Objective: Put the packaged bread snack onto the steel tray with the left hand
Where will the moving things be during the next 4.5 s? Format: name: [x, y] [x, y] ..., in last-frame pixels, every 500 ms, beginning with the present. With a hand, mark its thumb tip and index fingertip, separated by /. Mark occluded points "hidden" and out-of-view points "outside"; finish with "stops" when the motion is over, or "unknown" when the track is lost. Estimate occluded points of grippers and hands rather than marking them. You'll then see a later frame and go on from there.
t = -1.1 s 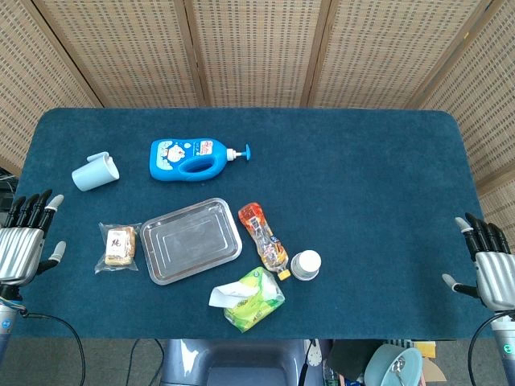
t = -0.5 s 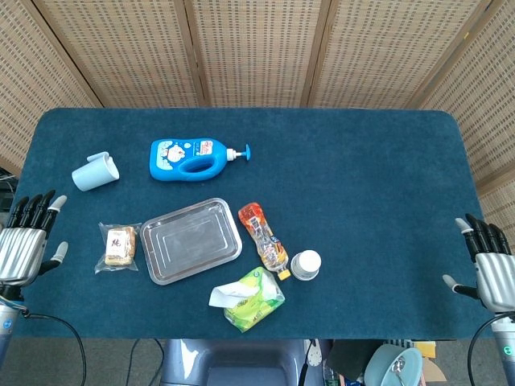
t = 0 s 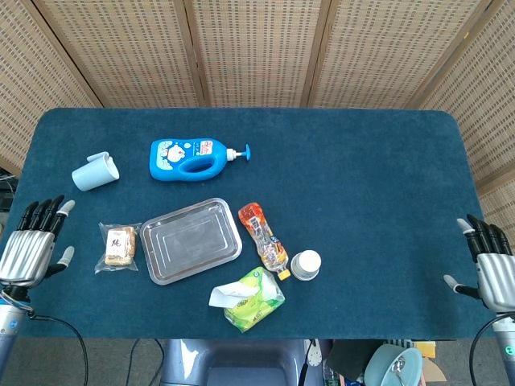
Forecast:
packaged bread snack: [118, 247] [118, 247] [118, 247] [118, 247] [118, 246] [121, 242] [122, 241] [127, 234] [160, 227] [180, 232]
left robot hand: [72, 248]/[72, 202] [85, 262]/[91, 218] [96, 266]/[102, 221] [103, 272]/[107, 221] [106, 268]/[110, 221] [111, 262]/[116, 221] [111, 256]/[117, 222] [115, 250]/[122, 214] [146, 241]/[156, 207] [166, 245]/[177, 210]
right robot hand: [445, 277]/[459, 220] [444, 273]/[458, 218] [442, 272]/[455, 216] [443, 272]/[457, 217] [445, 275]/[459, 221] [444, 277]/[457, 222] [445, 276]/[459, 222] [449, 276]/[464, 222] [455, 281]/[472, 227] [459, 282]/[478, 228]

